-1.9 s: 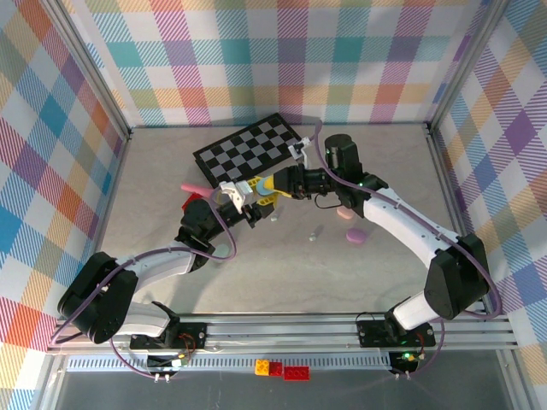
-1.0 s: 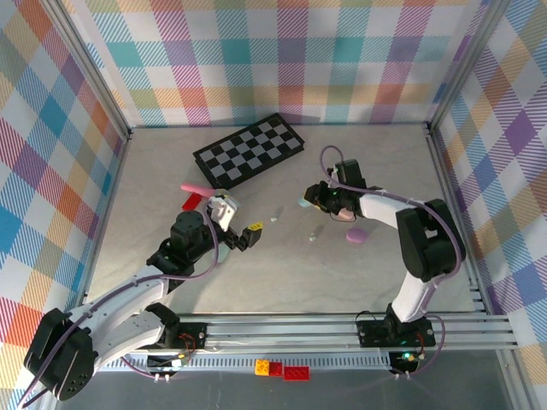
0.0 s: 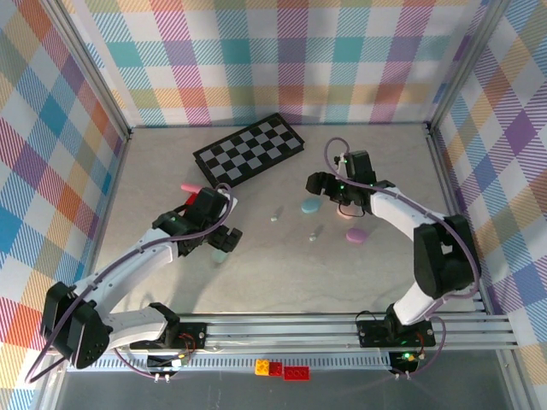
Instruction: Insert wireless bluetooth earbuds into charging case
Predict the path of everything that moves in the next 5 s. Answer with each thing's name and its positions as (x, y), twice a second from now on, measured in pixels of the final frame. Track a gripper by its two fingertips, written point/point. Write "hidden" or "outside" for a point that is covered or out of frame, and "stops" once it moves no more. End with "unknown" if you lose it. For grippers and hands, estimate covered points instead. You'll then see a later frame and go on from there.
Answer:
mint green earbud charging case: (220, 254) hidden hidden hidden (262, 213) (273, 211) (276, 212) (276, 212) (277, 210) (278, 196) (278, 185)
robot's left gripper: (206, 217)/(232, 236) (208, 233)/(230, 254) (214, 249)/(227, 263) (218, 252)/(226, 260) (251, 219)/(258, 227) (272, 210)/(278, 219) (276, 215)/(280, 225) (275, 217)/(279, 227) (269, 207)/(279, 228) (260, 190)/(276, 210) (272, 182)/(283, 200)
robot's right gripper: (312, 183)/(332, 189) (316, 183)/(336, 187) (316, 185)/(337, 190) (319, 187)/(339, 191) (315, 202)/(332, 206) (292, 213)/(308, 216) (278, 211)/(292, 213) (275, 213)/(284, 214) (279, 209)/(283, 209) (285, 185)/(286, 187) (286, 175)/(285, 179)

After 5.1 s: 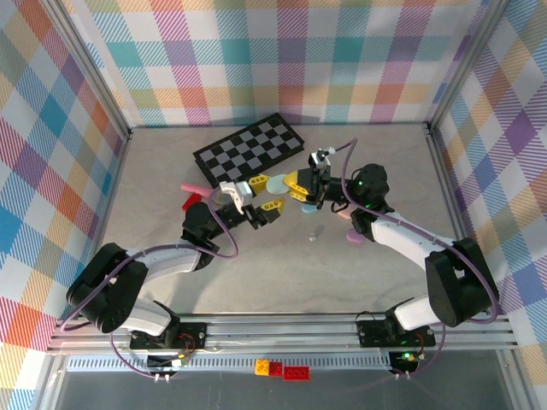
mint green earbud charging case: (278, 184) (278, 180) (277, 179) (277, 179) (277, 179) (277, 179) (277, 179) (278, 179) (278, 181) (279, 190) (282, 200)
robot's left gripper: (274, 179)/(284, 198) (277, 175)/(286, 192) (278, 174)/(288, 190) (281, 175)/(289, 190) (282, 176)/(289, 190) (282, 176)/(289, 190) (282, 176)/(289, 190) (282, 177)/(288, 189) (283, 180)/(288, 190) (284, 189)/(288, 199) (286, 202)/(289, 212)
robot's right gripper: (286, 174)/(285, 178) (287, 171)/(286, 174) (286, 170)/(285, 174) (287, 170)/(285, 173) (287, 170)/(285, 173) (286, 170)/(285, 174) (286, 170)/(285, 174) (286, 171)/(285, 174) (287, 169)/(284, 179) (300, 179)/(311, 183) (290, 214)/(308, 192)

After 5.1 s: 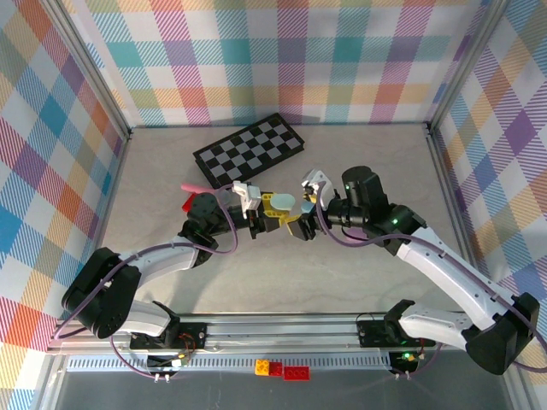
mint green earbud charging case: (282, 202) (281, 201) (276, 200) (271, 198) (266, 197) (263, 195) (261, 194) (257, 191) (240, 185) (222, 178) (216, 176)
robot's left gripper: (286, 202)/(289, 212) (286, 201)/(288, 212) (284, 204)/(286, 214) (280, 204)/(283, 214) (269, 199)/(273, 209) (267, 198)/(271, 207) (265, 196)/(269, 206) (263, 195)/(267, 204) (247, 188)/(252, 196) (223, 179)/(230, 186) (221, 179)/(228, 185)
robot's right gripper: (289, 215)/(307, 192) (292, 204)/(313, 182) (292, 195)/(315, 177) (288, 189)/(313, 173) (324, 194)/(347, 193) (312, 224)/(329, 231) (303, 227)/(320, 232) (297, 234)/(314, 238) (297, 237)/(316, 237) (298, 238)/(313, 228) (301, 236)/(308, 230)

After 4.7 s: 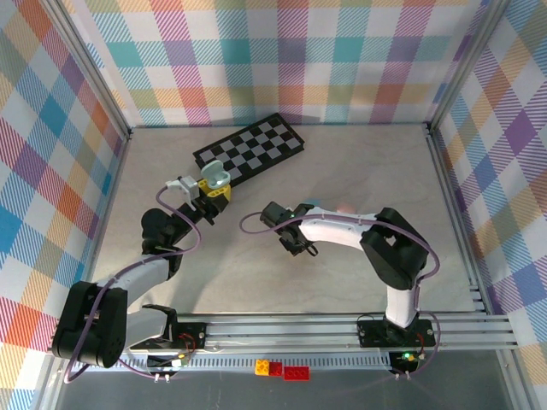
mint green earbud charging case: (216, 175) (216, 176) (218, 177) (220, 177) (228, 181) (248, 190) (268, 199) (274, 204) (275, 205) (262, 198) (244, 189)
mint green earbud: hidden hidden hidden hidden hidden hidden hidden (281, 207) (279, 208) (267, 202) (249, 193)
robot's left gripper: (221, 178)/(228, 184) (221, 179)/(228, 186) (222, 180)/(229, 186) (223, 181)/(230, 187) (233, 185)/(240, 192) (255, 197)/(261, 205) (272, 203)/(275, 213) (278, 208)/(281, 218) (279, 209)/(282, 219) (276, 204)/(279, 214) (247, 192)/(253, 201)
robot's right gripper: (300, 239)/(311, 230) (303, 236)/(309, 229) (305, 237)/(310, 232) (306, 235)/(309, 232) (308, 209)/(313, 208) (305, 208)/(309, 207) (296, 202)/(299, 202) (285, 201)/(289, 200) (285, 203)/(288, 202) (285, 202)/(295, 197) (295, 196)/(308, 196)

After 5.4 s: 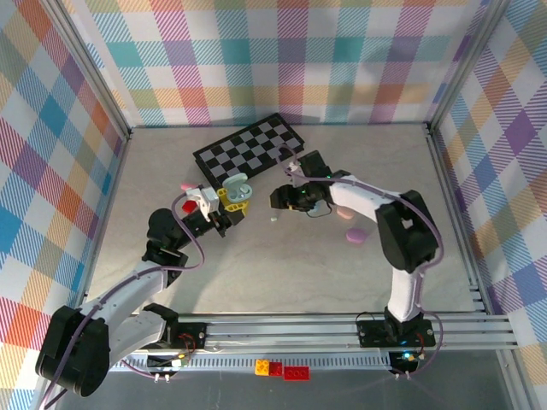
mint green earbud charging case: (238, 188) (237, 190) (238, 190) (219, 181) (184, 180) (176, 182) (177, 183) (179, 183) (184, 182) (216, 187) (256, 190)
mint green earbud: (244, 190) (244, 192) (244, 192) (226, 184) (191, 181) (183, 182) (185, 183) (187, 184) (192, 184) (224, 190) (262, 193)
mint green earbud: (274, 218) (274, 218) (273, 220) hidden hidden hidden hidden hidden hidden hidden (274, 193)
robot's left gripper: (241, 190)/(248, 199) (241, 192)/(247, 201) (241, 192)/(247, 201) (222, 185)/(230, 191) (182, 184)/(193, 185) (178, 186)/(188, 187) (180, 188)/(191, 188) (182, 188)/(192, 189) (186, 187)/(197, 189) (216, 191)/(226, 196) (261, 194)/(269, 202)
robot's right gripper: (273, 203)/(287, 203) (261, 206)/(275, 205) (266, 214)/(277, 213) (268, 218)/(283, 213) (262, 219)/(274, 209) (264, 220)/(272, 211) (268, 221)/(274, 214) (272, 219)/(277, 213) (275, 218)/(277, 215) (288, 200)/(292, 199) (283, 186)/(286, 186)

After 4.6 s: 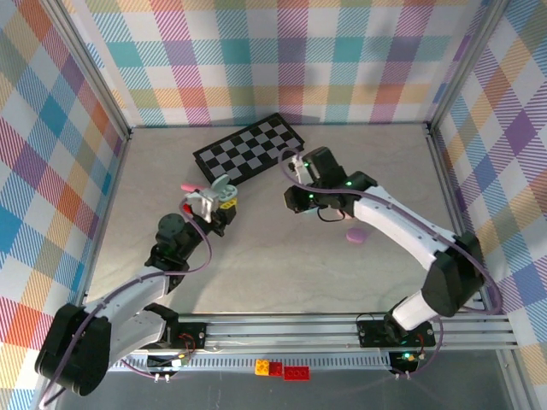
mint green earbud charging case: (224, 189) (264, 190) (271, 189) (271, 189) (272, 189) (272, 188) (273, 191) (273, 191) (274, 189) (280, 193) (291, 199)
mint green earbud: (232, 191) (270, 194) hidden hidden hidden hidden hidden hidden hidden hidden hidden
robot's left gripper: (226, 192)/(235, 198) (266, 193)/(274, 201) (276, 190)/(283, 199) (277, 189)/(284, 198) (276, 190)/(283, 198) (276, 190)/(284, 198) (276, 191)/(283, 200) (276, 193)/(283, 201) (276, 189)/(284, 197) (277, 185)/(284, 194) (267, 179)/(286, 203)
robot's right gripper: (290, 196)/(294, 194) (281, 186)/(284, 186) (276, 189)/(279, 188) (273, 187)/(276, 187) (271, 187)/(276, 186) (275, 183)/(282, 182) (272, 171)/(280, 169) (271, 176)/(281, 174) (278, 180)/(288, 183) (273, 179)/(276, 183) (278, 180)/(280, 182)

